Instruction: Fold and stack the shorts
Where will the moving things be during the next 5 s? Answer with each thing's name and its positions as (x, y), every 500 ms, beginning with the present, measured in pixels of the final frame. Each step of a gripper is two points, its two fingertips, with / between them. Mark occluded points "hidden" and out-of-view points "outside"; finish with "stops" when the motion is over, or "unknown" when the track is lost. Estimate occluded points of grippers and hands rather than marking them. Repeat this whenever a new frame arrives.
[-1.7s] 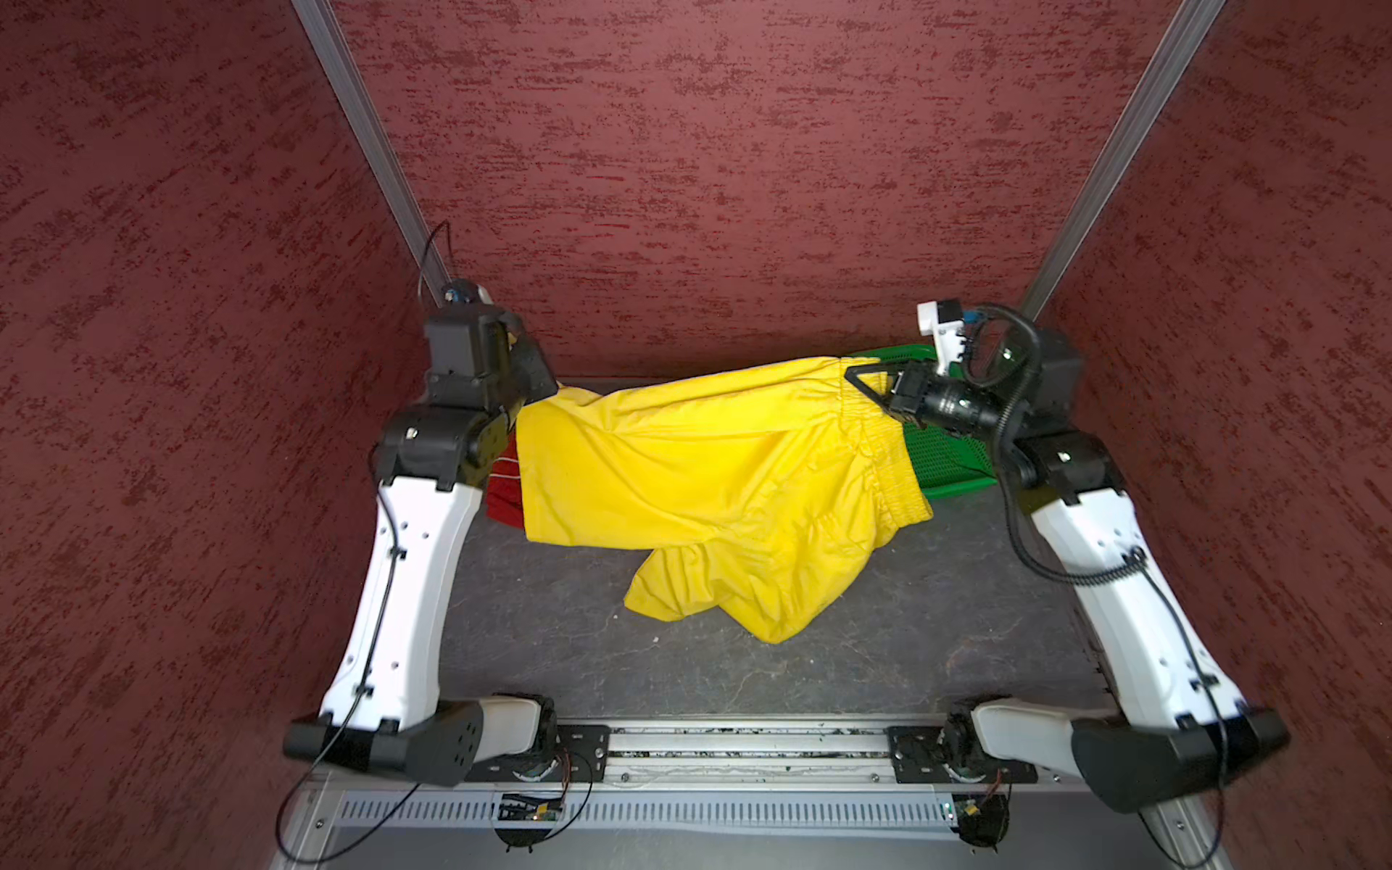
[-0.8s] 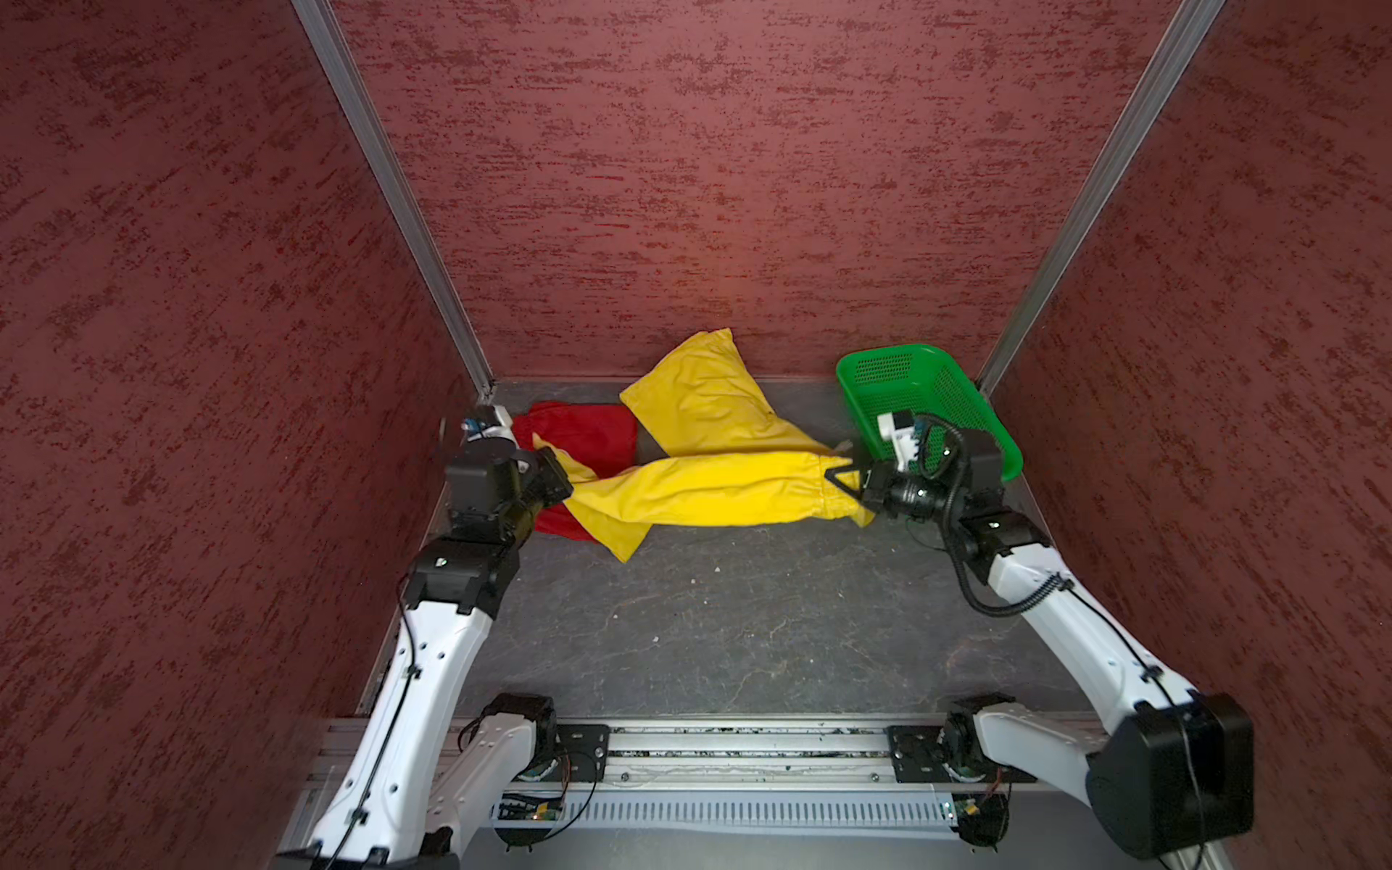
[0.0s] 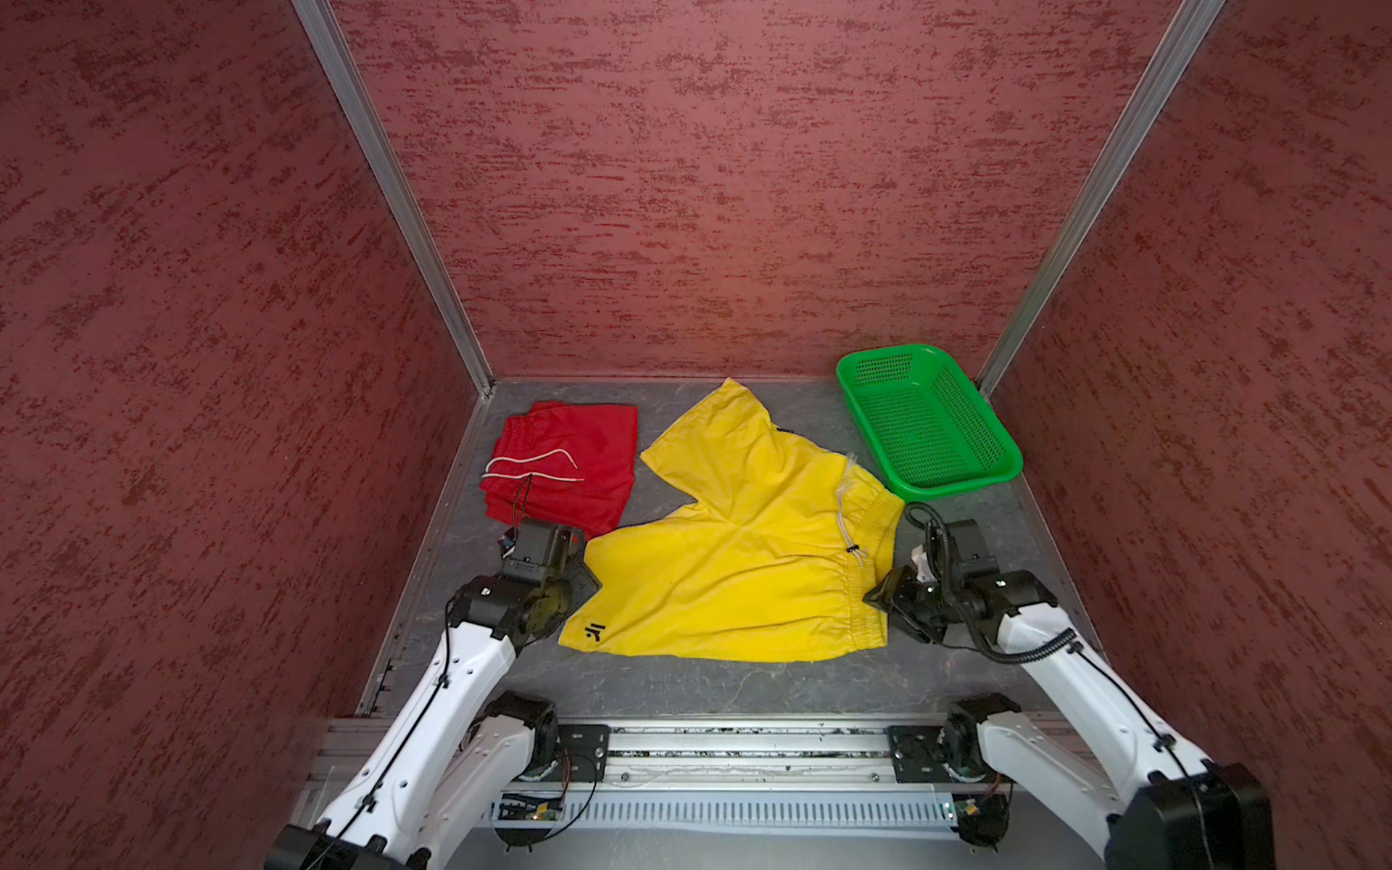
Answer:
yellow shorts: (748, 544) (748, 544) (748, 544) (748, 544) (748, 544) (748, 544) (748, 544) (762, 545) (776, 551) (779, 552) (791, 570)
green plastic basket: (929, 420) (929, 420) (929, 420) (957, 423) stops
robot's left gripper: (560, 605)/(589, 578) (589, 560)/(624, 539) (595, 553)/(628, 532) (596, 551)/(629, 530) (626, 551)/(660, 536) (660, 564)/(694, 554) (666, 576)/(699, 564) (659, 579)/(691, 566) (659, 584)/(691, 571) (641, 575)/(671, 557) (616, 567)/(643, 547)
robot's right gripper: (864, 600)/(884, 618) (881, 490)/(914, 499) (868, 461)/(896, 465) (886, 439)/(899, 443) (889, 426)/(912, 436) (875, 559)/(894, 575) (869, 608)/(872, 611) (902, 588)/(902, 589) (902, 548)/(917, 559) (834, 584)/(850, 594) (877, 601)/(899, 615)

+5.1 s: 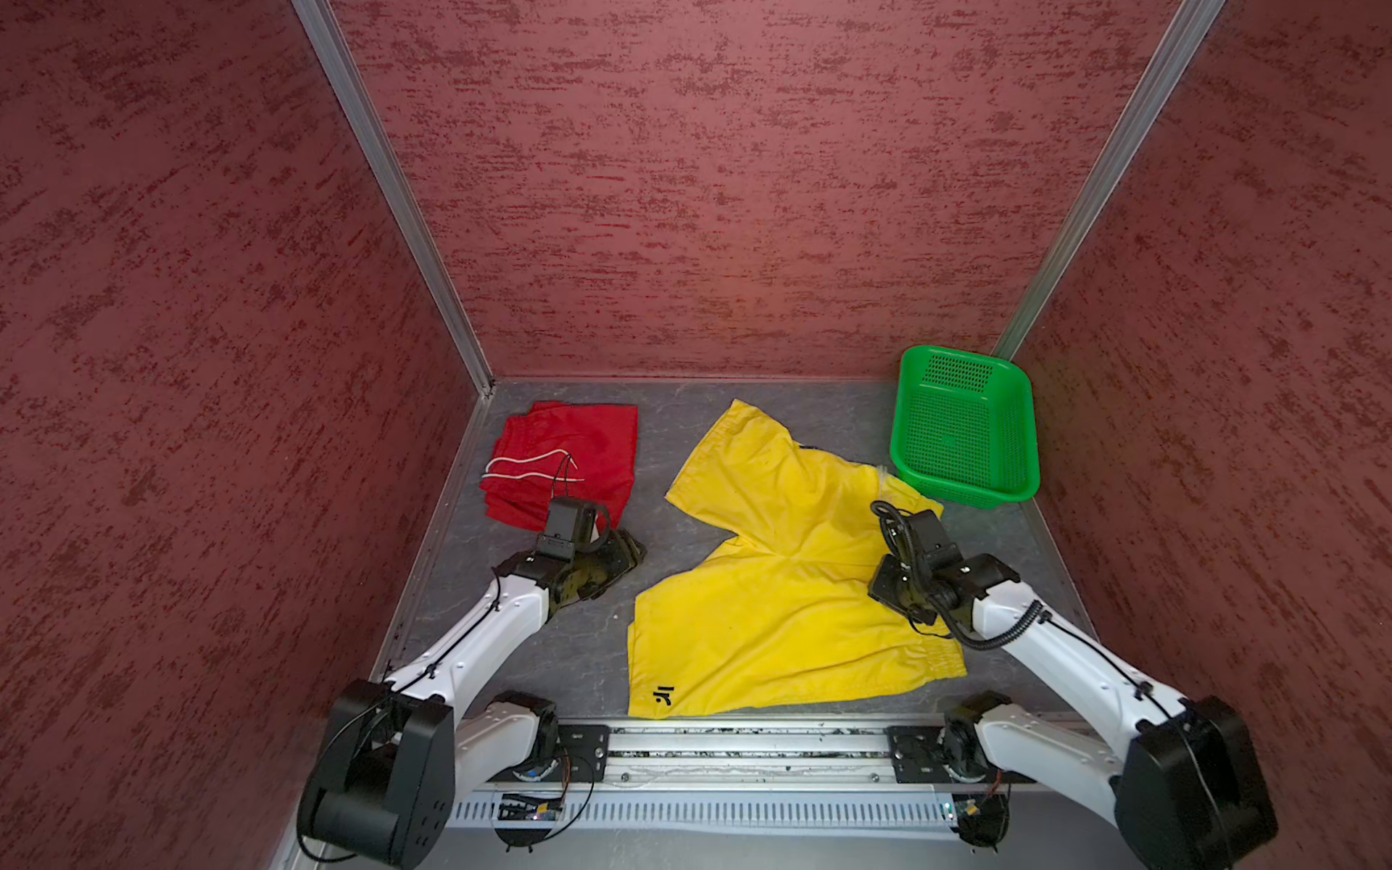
robot's left gripper: (619, 570)/(644, 551) (636, 595)/(658, 575) (674, 576)/(674, 576) (639, 571)/(665, 562) (616, 597)/(641, 574) (645, 574)/(658, 565) (681, 545)/(682, 545) (609, 593)/(641, 577) (631, 578)/(647, 564) (673, 556)/(676, 555) (666, 523)/(669, 521)
robot's right gripper: (868, 587)/(890, 599) (794, 574)/(812, 582) (792, 573)/(809, 581) (792, 571)/(809, 580) (758, 556)/(777, 559) (727, 581)/(744, 582) (733, 580)/(747, 583) (736, 579)/(756, 580) (688, 575)/(712, 566) (696, 583)/(721, 573) (706, 597)/(732, 585)

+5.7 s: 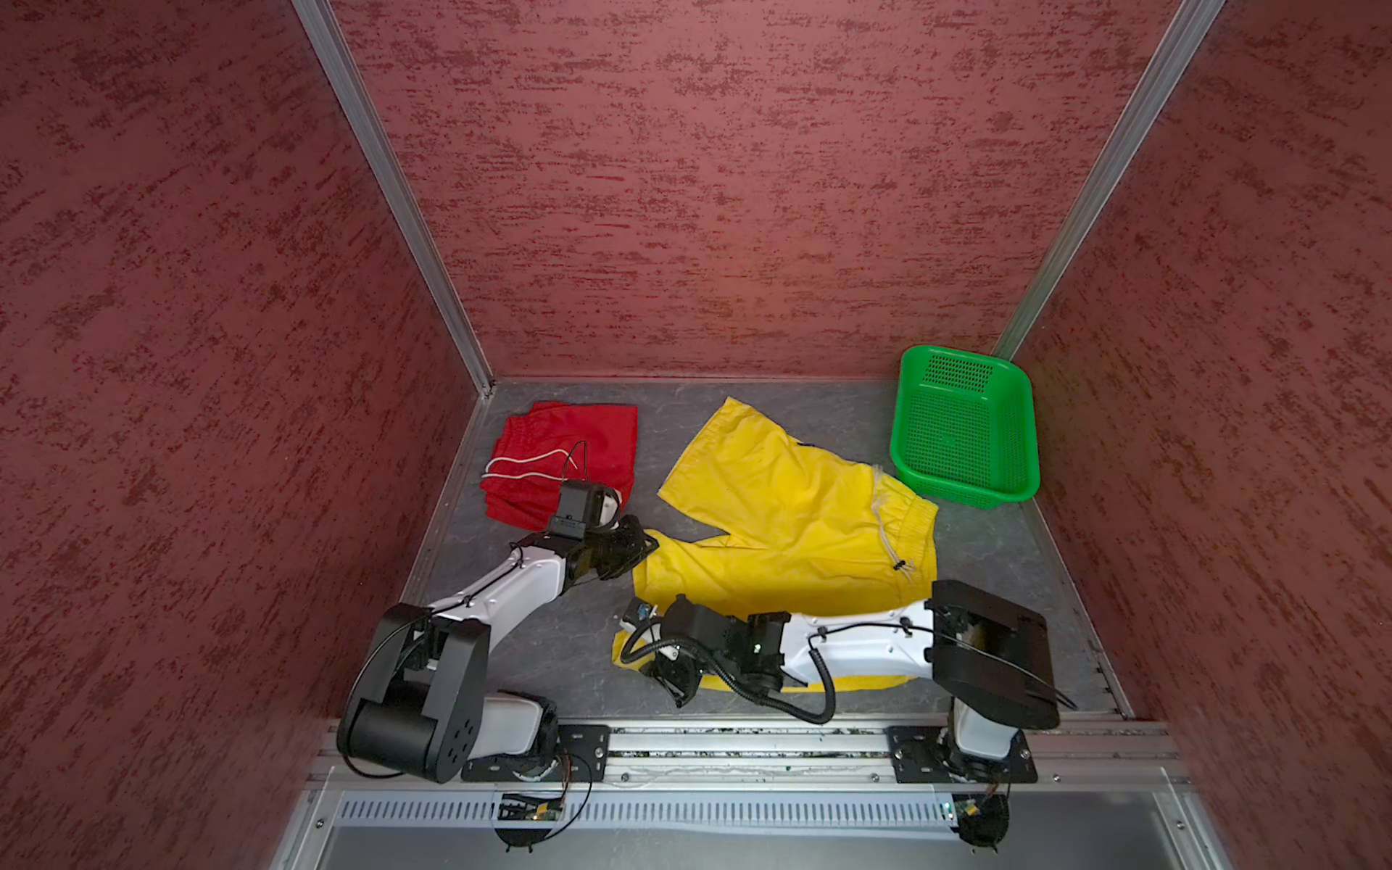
robot's left gripper: (654, 547)/(657, 544) (653, 551)/(657, 548) (638, 557)/(656, 542) (617, 579)/(636, 561) (632, 590)/(651, 576) (651, 565)/(652, 564) (651, 539)/(651, 539) (653, 531)/(653, 530) (626, 502)/(647, 493) (647, 514)/(660, 510) (666, 566)/(666, 565)
robot's right gripper: (644, 669)/(661, 635) (641, 662)/(647, 648) (659, 674)/(659, 673) (669, 669)/(670, 668) (668, 666)/(668, 666) (673, 668)/(673, 667) (673, 678)/(673, 677) (652, 676)/(652, 675) (646, 722)/(647, 697) (688, 628)/(697, 614) (705, 651)/(715, 643)

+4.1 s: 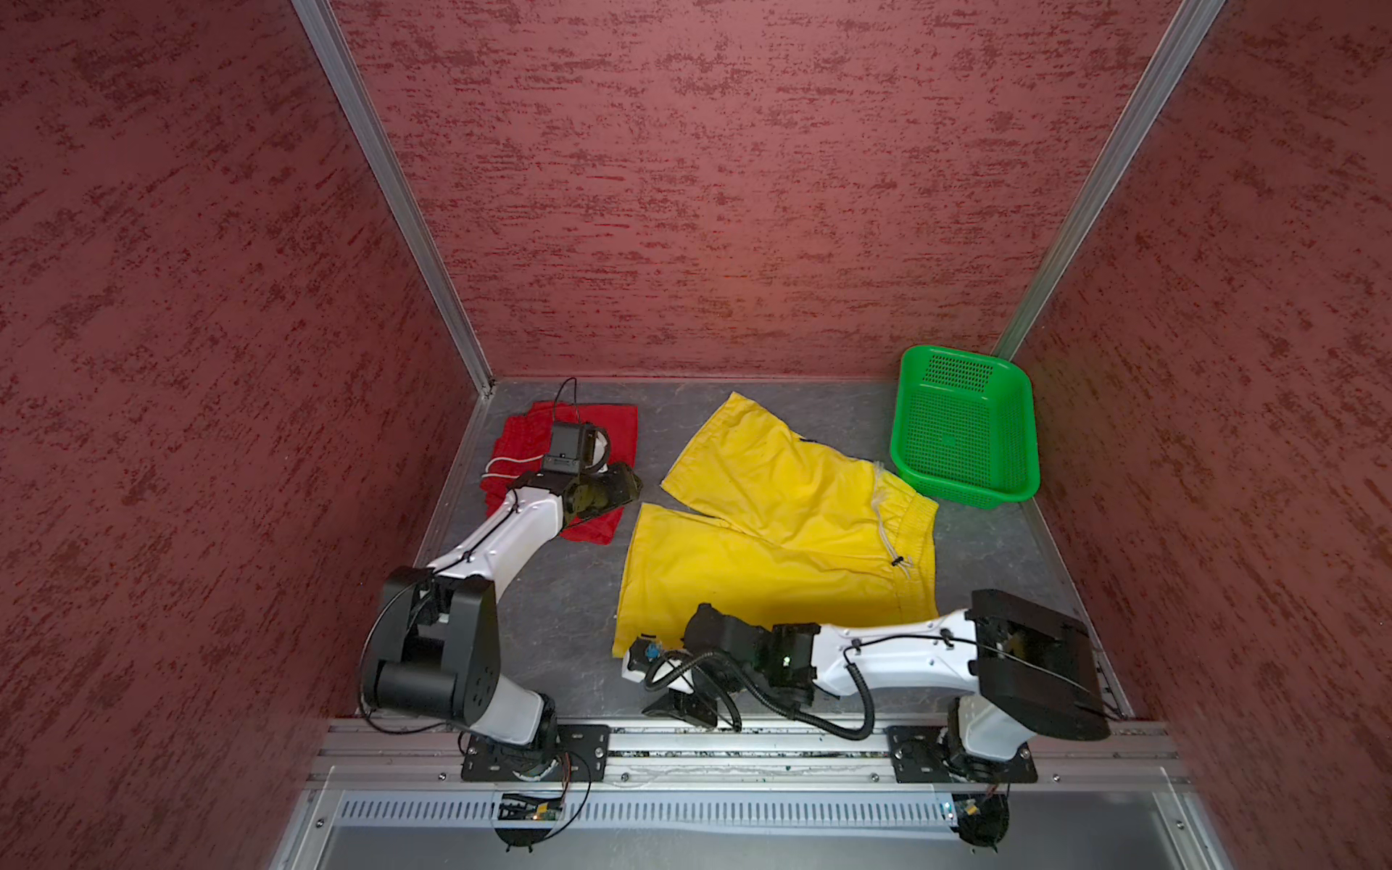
robot's left gripper: (619, 494)/(641, 485) (663, 530)/(672, 527) (659, 565)/(660, 565) (629, 566)/(644, 557) (657, 596)/(673, 588) (655, 598)/(671, 590) (677, 469)/(682, 466) (675, 472)/(677, 471) (657, 485)/(658, 484) (683, 433)/(694, 429) (711, 432)/(721, 425)
robot's right gripper: (646, 711)/(648, 686) (697, 633)/(706, 622) (694, 656)/(704, 648) (692, 628)/(711, 615) (802, 587)/(832, 594) (865, 606)/(897, 637) (818, 513)/(845, 528) (767, 460)/(792, 468) (776, 471)/(803, 478) (765, 436)/(791, 441) (769, 450)/(794, 455)

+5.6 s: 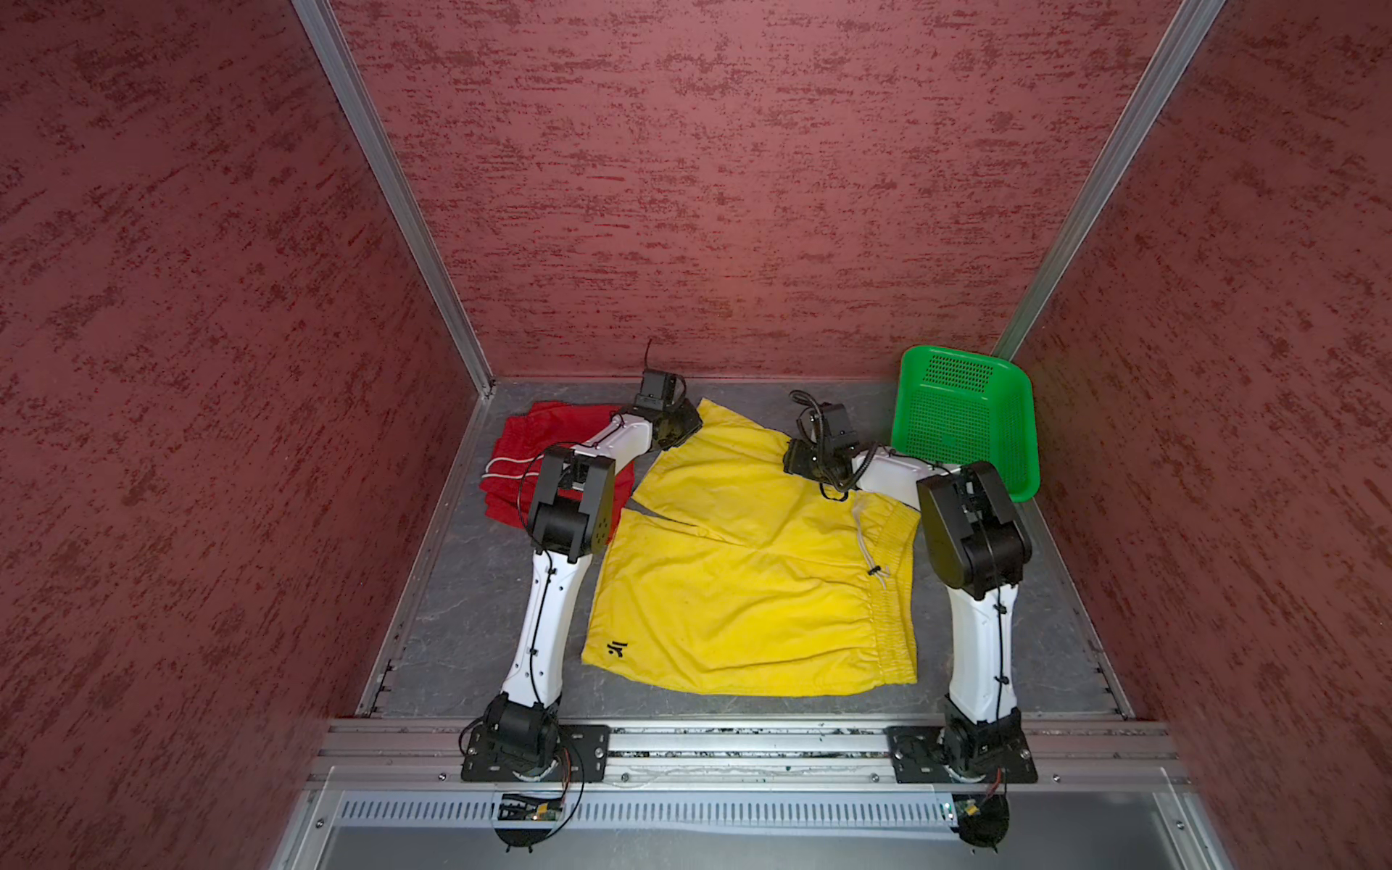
robot's left gripper: (690, 428)/(699, 421) (675, 418)/(691, 406) (700, 485)/(723, 476) (700, 551)/(724, 543) (701, 552)/(725, 543) (691, 557)/(715, 548) (658, 595)/(685, 574) (587, 664)/(609, 630) (584, 677)/(606, 646) (591, 667)/(594, 664) (577, 655)/(578, 654)
robot's right gripper: (789, 457)/(815, 465) (790, 444)/(817, 453) (843, 519)/(873, 534) (896, 610)/(929, 646) (893, 638)/(926, 677) (899, 660)/(899, 661) stops

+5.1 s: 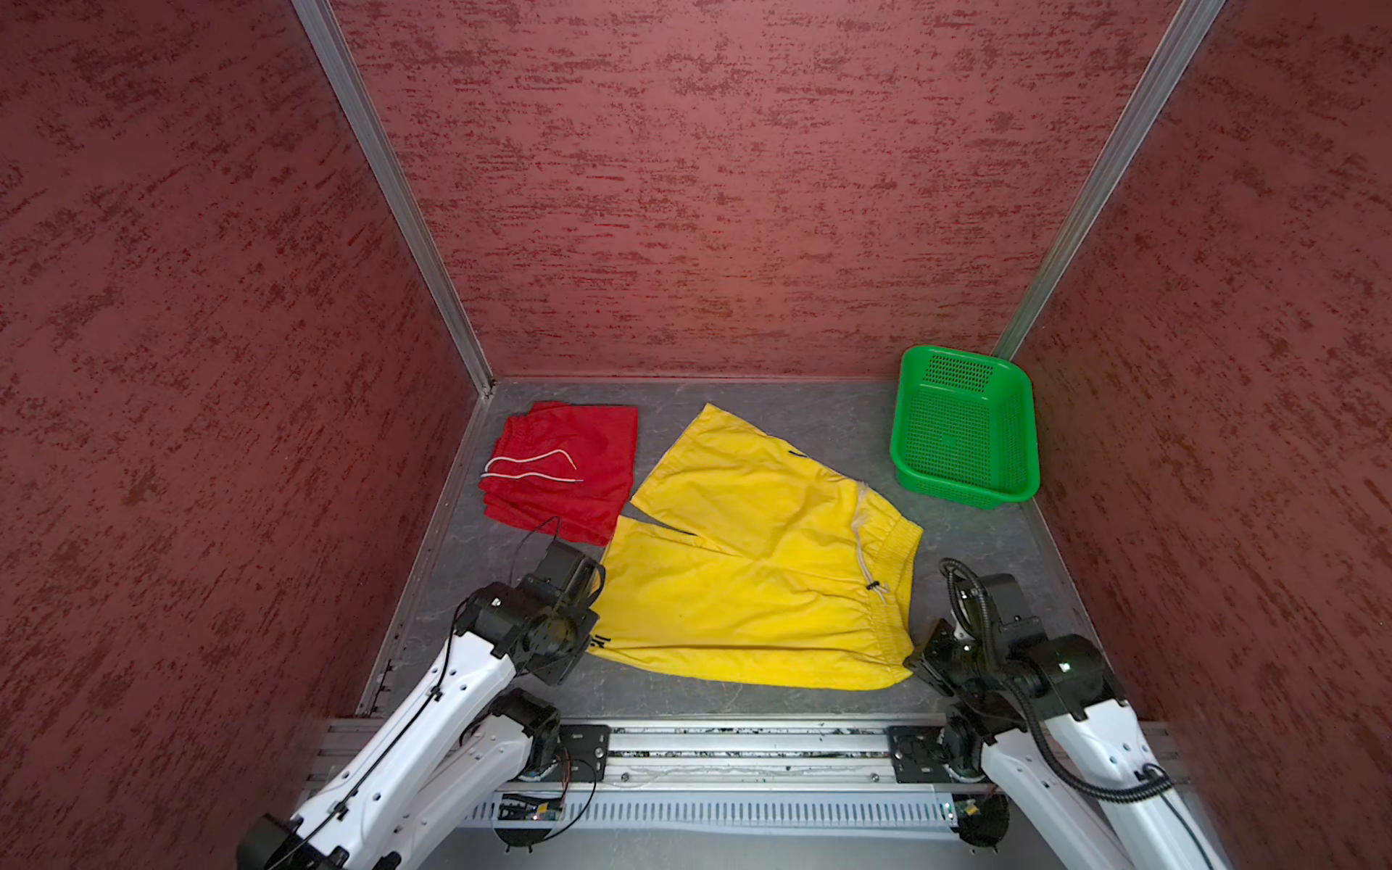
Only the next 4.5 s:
yellow shorts: (759, 559) (783, 546) (774, 526) (772, 516) (770, 511) (770, 510) (772, 502) (777, 500) stops
robot's left gripper: (577, 647)/(578, 645) (603, 534)/(605, 533) (614, 462)/(616, 462) (632, 417)/(633, 416) (634, 410)/(635, 410) (657, 394)/(659, 394) (677, 375)/(678, 374) (691, 370)/(692, 370) (702, 390)/(703, 390) (704, 409)/(728, 401)
robot's right gripper: (906, 665)/(908, 666) (931, 649)/(932, 650) (925, 613)/(927, 615) (928, 587)/(930, 589) (929, 596)/(931, 598) (923, 580)/(925, 581) (924, 563)/(926, 565) (922, 555)/(924, 556) (923, 538)/(924, 539) (916, 506)/(932, 524)

